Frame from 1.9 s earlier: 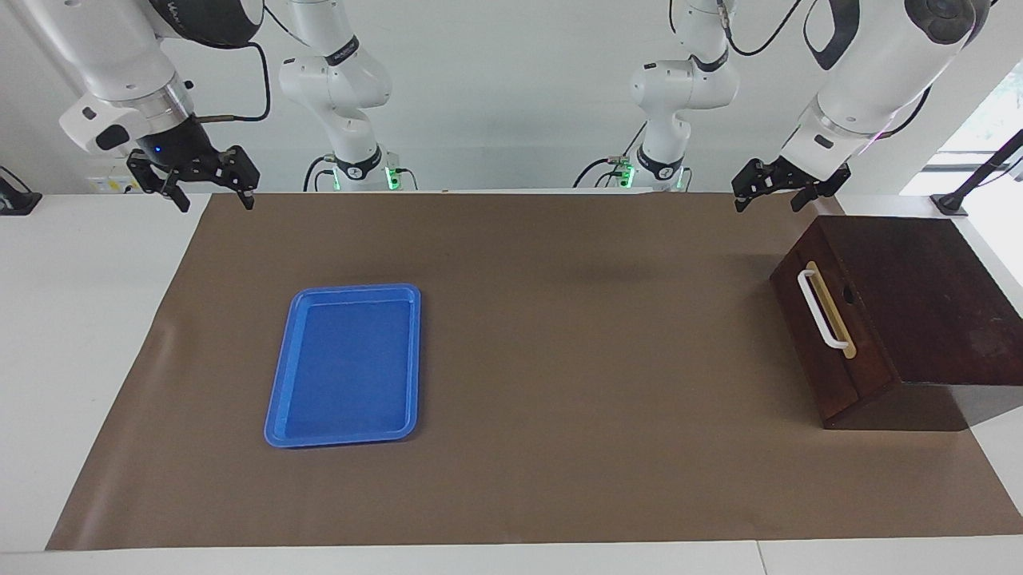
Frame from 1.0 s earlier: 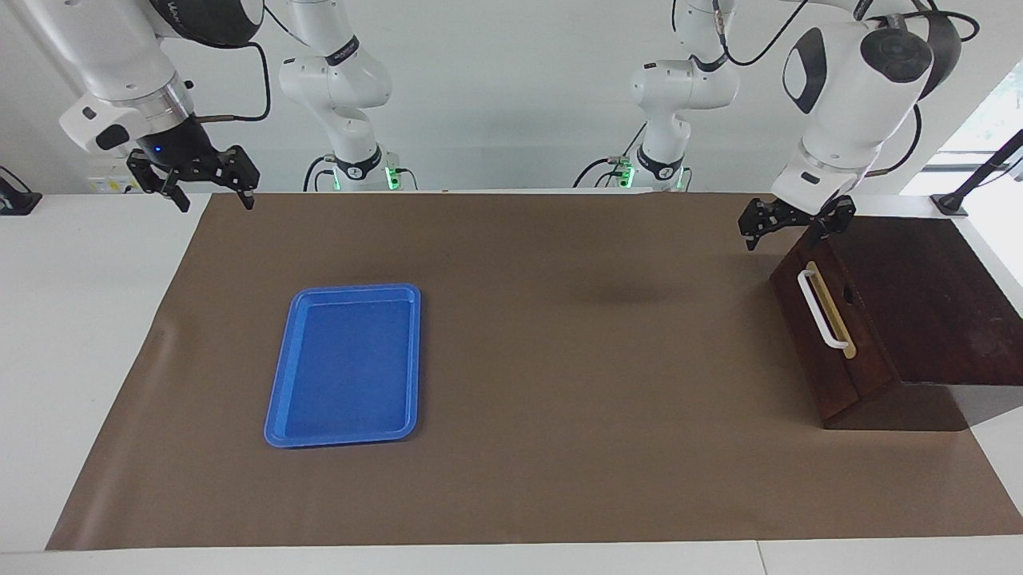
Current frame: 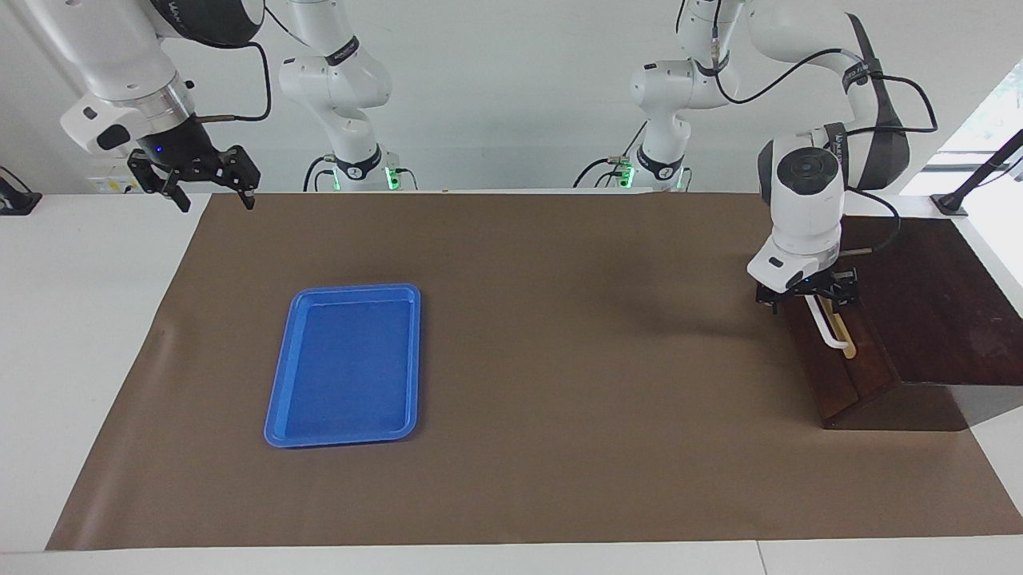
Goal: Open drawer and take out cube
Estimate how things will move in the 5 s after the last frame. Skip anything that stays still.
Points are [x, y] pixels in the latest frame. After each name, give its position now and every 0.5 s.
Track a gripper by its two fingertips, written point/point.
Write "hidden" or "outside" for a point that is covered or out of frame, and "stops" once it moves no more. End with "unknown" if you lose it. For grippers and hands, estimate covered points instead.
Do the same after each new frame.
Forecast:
wooden drawer with white handle: [882, 315] [874, 315] [866, 315] [841, 315] [810, 315] [799, 315] stops
yellow cube: hidden hidden hidden [824, 288] [794, 288] [782, 289] stops
robot's left gripper: [779, 310]/[834, 309] [772, 313]/[825, 313] [769, 316]/[822, 316] [726, 320]/[777, 318] [684, 316]/[732, 312] [681, 308]/[730, 303] [740, 286]/[785, 267] [810, 288]/[818, 251] [804, 294]/[793, 256] [805, 303]/[785, 266] [805, 299]/[791, 277]
robot's right gripper: [188, 208]/[248, 205] [188, 208]/[248, 205] [192, 206]/[251, 204] [192, 206]/[252, 204] [192, 206]/[252, 204] [193, 206]/[252, 204] [193, 206]/[252, 204] [193, 206]/[252, 204] [201, 212]/[260, 200] [241, 227]/[291, 198] [306, 224]/[337, 183]

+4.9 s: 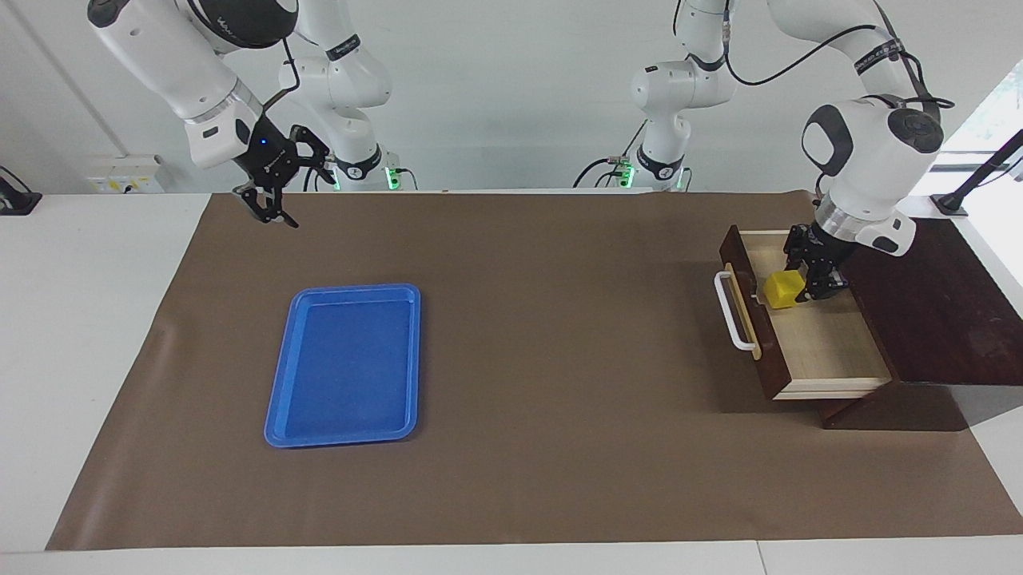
yellow cube: [785, 289] [761, 263] [670, 249] [585, 250] [552, 248] [533, 243] stops
robot's left gripper: [803, 299]/[790, 278] [810, 270]/[795, 246] [668, 260]/[655, 237] [602, 259]/[589, 237] [556, 255]/[544, 235] [549, 253]/[538, 233] stops
robot's right gripper: [295, 225]/[329, 185] [361, 224]/[374, 181] [425, 213]/[420, 174] [466, 240]/[455, 204] [496, 245]/[488, 208] [506, 257]/[498, 221] [517, 259]/[509, 224] [522, 260]/[513, 225] [526, 257]/[517, 225] [528, 254]/[522, 233] [529, 254]/[523, 233]

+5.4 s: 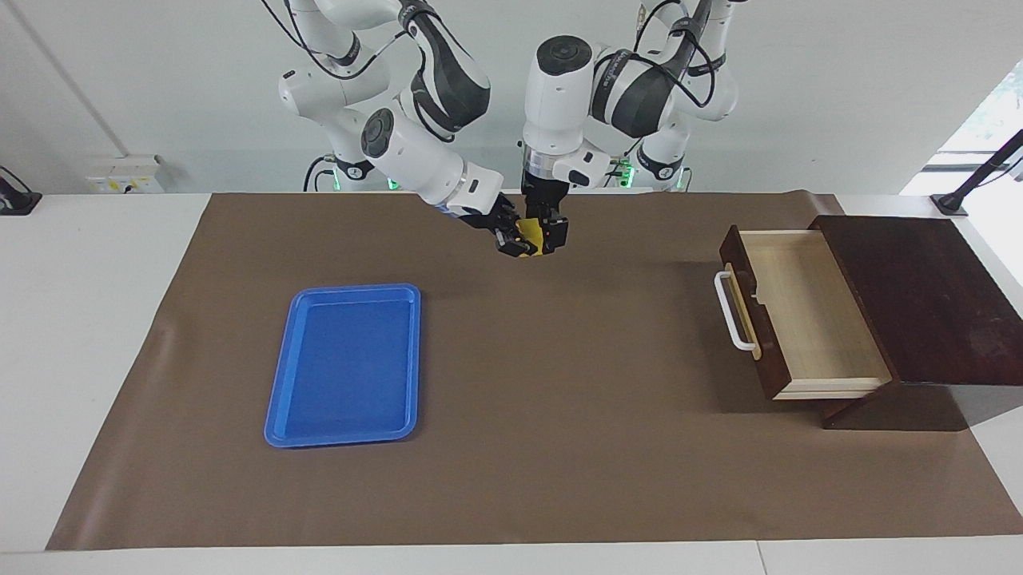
wooden drawer with white handle: [799, 315] [799, 315] [799, 315] [821, 315] [860, 315] [879, 315] stops
yellow cube: [532, 238] [532, 238] [512, 245] [450, 268] [371, 297] [337, 321] [340, 342] stops
robot's left gripper: [547, 252]/[532, 222] [621, 272]/[602, 235] [694, 313]/[683, 274] [758, 331]/[744, 292] [814, 329]/[792, 291] [851, 324]/[823, 287] [842, 298]/[827, 257] [766, 249]/[795, 220] [743, 227]/[788, 213] stops
robot's right gripper: [533, 251]/[527, 231] [534, 252]/[528, 232] [526, 255]/[521, 234] [415, 295]/[420, 270] [336, 320]/[348, 295] [336, 333]/[347, 309] [340, 357]/[346, 335] [344, 360]/[349, 338] [340, 365]/[347, 332] [344, 363]/[352, 325] [329, 338]/[345, 292]

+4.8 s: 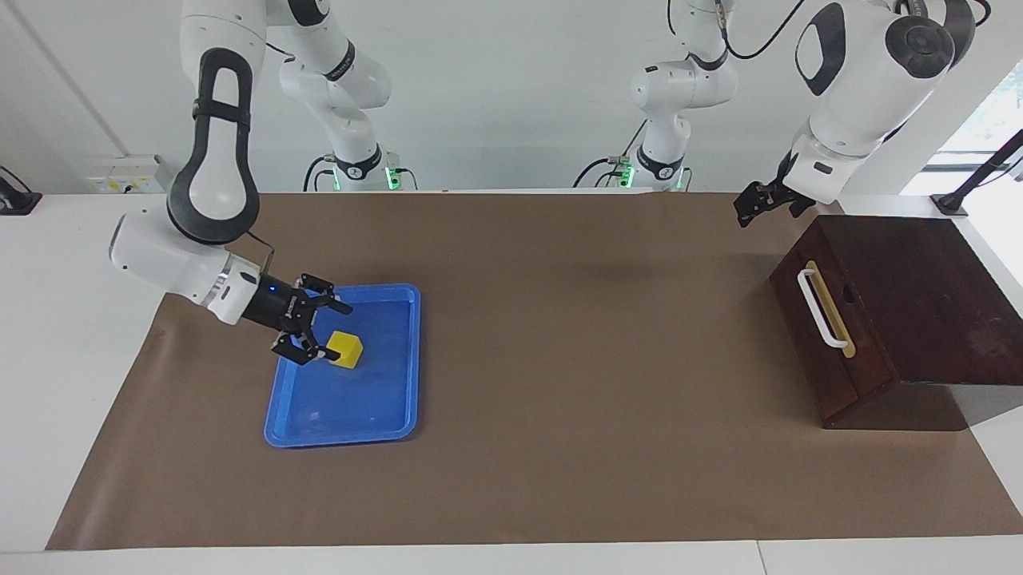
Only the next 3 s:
robot's right gripper: [340, 356]/[351, 314] [308, 318]/[332, 269] [268, 253]/[312, 211] [216, 213]/[277, 197] [218, 222]/[275, 223] [218, 235]/[275, 236] [213, 206]/[271, 208]

